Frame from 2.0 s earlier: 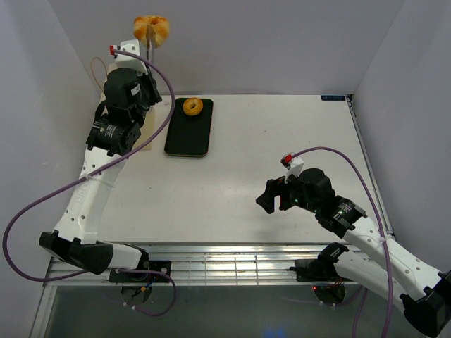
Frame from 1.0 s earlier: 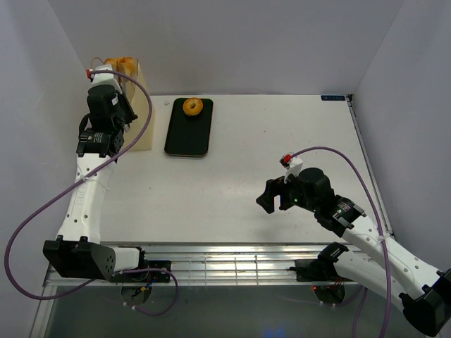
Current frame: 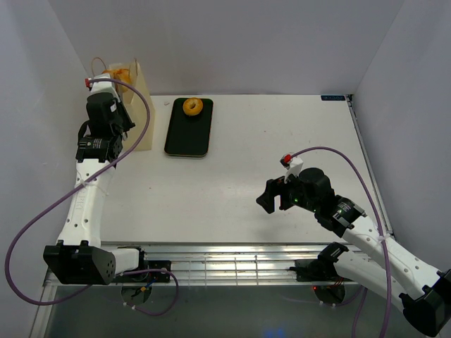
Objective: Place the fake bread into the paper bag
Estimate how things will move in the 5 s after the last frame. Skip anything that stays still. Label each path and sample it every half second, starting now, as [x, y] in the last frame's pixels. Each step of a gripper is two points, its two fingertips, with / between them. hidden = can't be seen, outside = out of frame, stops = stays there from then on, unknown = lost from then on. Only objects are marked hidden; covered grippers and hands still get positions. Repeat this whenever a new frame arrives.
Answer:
metal tongs: [122, 105] [122, 106] [121, 106] [120, 104] [124, 90] [150, 98] [172, 126] [182, 139] [184, 148] [182, 146] [183, 142]
robot's left gripper: [120, 116]/[125, 114] [121, 118]/[125, 117] [119, 119]/[128, 116] [120, 119]/[129, 116] [113, 103]/[123, 100] [144, 102]/[151, 101] [167, 138]/[172, 137] [179, 149]/[182, 146] [183, 157]/[184, 152] [182, 155]/[182, 150] [184, 151]/[183, 145]

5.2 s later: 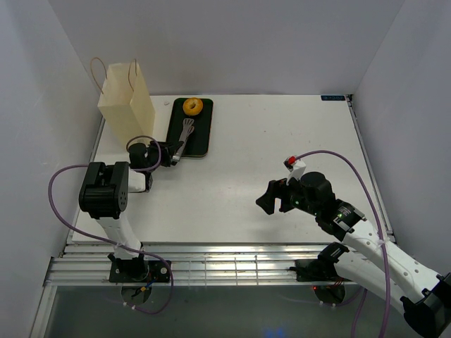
orange ring-shaped bread: [193, 106] [193, 106] [193, 106] [193, 106] [192, 106] [193, 107] [194, 105] [197, 102] [182, 90] [153, 58] [107, 39]
metal tongs: [183, 141] [184, 136] [184, 131] [185, 129] [185, 128] [184, 131] [184, 132] [182, 136] [167, 127] [142, 101] [109, 84]
robot's left gripper: [184, 149]/[183, 142] [185, 144]/[183, 137] [185, 141]/[184, 134] [186, 140]/[184, 133] [186, 136]/[185, 131] [186, 140]/[185, 136] [185, 144]/[185, 140] [182, 149]/[182, 146] [168, 145]/[172, 143] [140, 117]/[146, 116] [110, 103]/[117, 101]

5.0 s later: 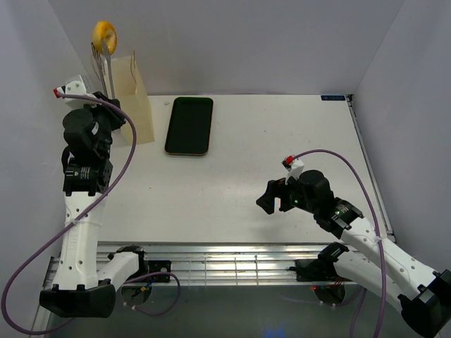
orange ring-shaped bread: [104, 38] [108, 48] [112, 50] [120, 58] [118, 64] hidden hidden hidden [129, 99] stops
metal tongs: [107, 83] [110, 91] [115, 88] [122, 89] [121, 92] [120, 94] [120, 90] [130, 69] [203, 112] [214, 146] [213, 165]
robot's left gripper: [109, 102]/[116, 100] [112, 103]/[119, 100] [115, 100]/[121, 98] [120, 101]/[126, 98] [117, 105]/[124, 103] [115, 106]/[125, 102] [116, 106]/[126, 102] [127, 81]/[136, 78] [194, 122]/[202, 122] [208, 156]/[216, 156] [210, 177]/[217, 177]

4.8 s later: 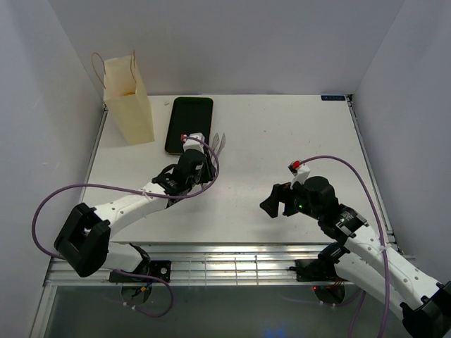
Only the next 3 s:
metal tongs: [211, 160] [215, 170] [216, 175] [219, 177] stops
robot's left gripper: [208, 169]/[215, 169] [213, 181]/[220, 181] [210, 188]/[218, 188] [209, 188]/[223, 189] [207, 184]/[227, 185] [212, 181]/[231, 181] [219, 211]/[227, 212]
robot's right gripper: [261, 204]/[278, 198] [261, 204]/[279, 198] [261, 205]/[279, 199] [261, 204]/[279, 198] [262, 204]/[279, 198] [263, 206]/[282, 203] [266, 225]/[283, 223]

